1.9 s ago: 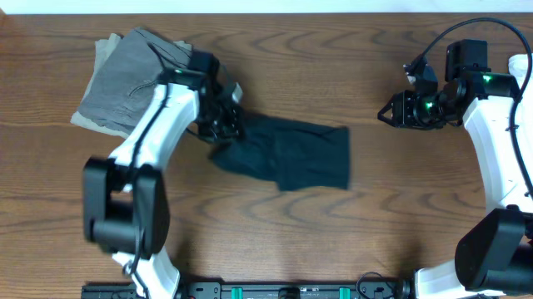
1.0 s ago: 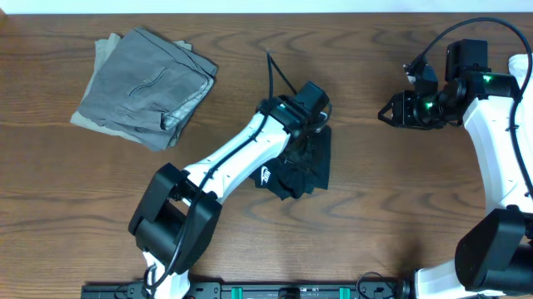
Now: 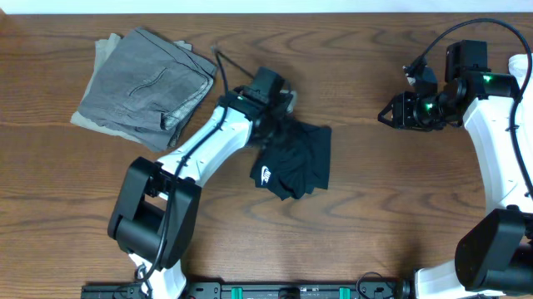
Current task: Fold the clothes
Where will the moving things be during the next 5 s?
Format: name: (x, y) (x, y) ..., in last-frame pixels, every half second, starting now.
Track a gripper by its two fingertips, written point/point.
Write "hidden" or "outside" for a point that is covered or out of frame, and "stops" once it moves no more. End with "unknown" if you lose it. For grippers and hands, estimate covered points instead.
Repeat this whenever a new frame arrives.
robot's left gripper: (292, 139)/(293, 139) (313, 142)/(314, 143) (267, 130)/(268, 130) (313, 134)/(313, 135) (318, 134)/(319, 134) (243, 109)/(245, 109) (242, 114)/(243, 114) (240, 114)/(242, 114) (235, 115)/(237, 115) (231, 115)/(241, 116) (248, 124)/(261, 125)
robot's right gripper: (379, 117)/(392, 119) (378, 119)/(391, 121) (370, 122)/(382, 122) (371, 121)/(382, 121) (367, 120)/(380, 120) (300, 122)/(301, 121) (318, 143)/(318, 143) (332, 140)/(332, 140) (273, 160)/(273, 160) (337, 162)/(337, 162) (319, 139)/(319, 139)

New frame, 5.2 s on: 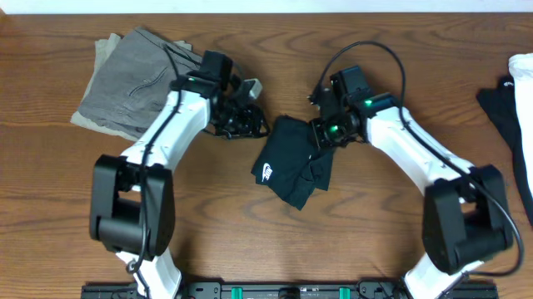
black Nike shirt: (296, 160) (296, 161) (296, 161) (296, 161) (297, 160) (298, 159) (242, 82) (198, 84) (154, 87) (146, 87) (146, 87)
robot's left gripper: (259, 133)/(271, 133) (263, 134)/(276, 134) (265, 140)/(280, 140) (264, 151)/(283, 149) (289, 157)/(296, 157) (287, 145)/(288, 145) (190, 47)/(191, 46) (136, 105)/(151, 85) (75, 101)/(95, 74) (161, 100)/(208, 109) (162, 106)/(212, 121)
robot's right gripper: (306, 143)/(306, 143) (341, 169)/(341, 169) (327, 145)/(327, 145) (320, 149)/(320, 149) (320, 154)/(320, 154) (335, 138)/(335, 138) (361, 107)/(363, 107) (362, 111)/(362, 111) (360, 107)/(363, 108) (360, 81)/(370, 79) (365, 106)/(408, 94)

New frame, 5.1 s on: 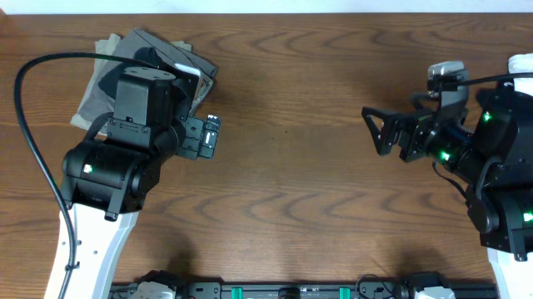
robot's left gripper: (161, 106)/(211, 121) (161, 106)/(211, 121) (161, 106)/(211, 121) (161, 106)/(211, 121) (161, 106)/(211, 121) (161, 106)/(211, 121) (161, 106)/(211, 121) (155, 93)/(207, 106) (135, 120)/(187, 129) (129, 153)/(182, 158) (139, 163)/(187, 166)
robot's right gripper: (364, 111)/(407, 100) (365, 136)/(408, 128) (400, 165)/(459, 143) (384, 189)/(436, 174) (366, 184)/(410, 169) stops

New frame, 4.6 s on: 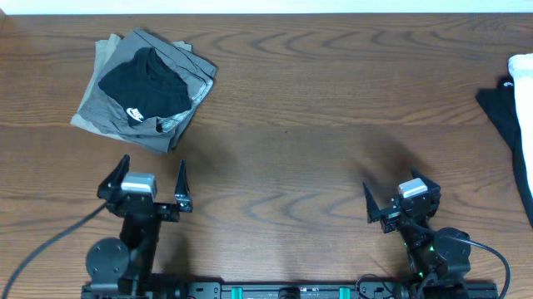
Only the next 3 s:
robot's left gripper: (130, 157)/(182, 162) (143, 164)/(190, 167) (148, 167)/(192, 170) stops

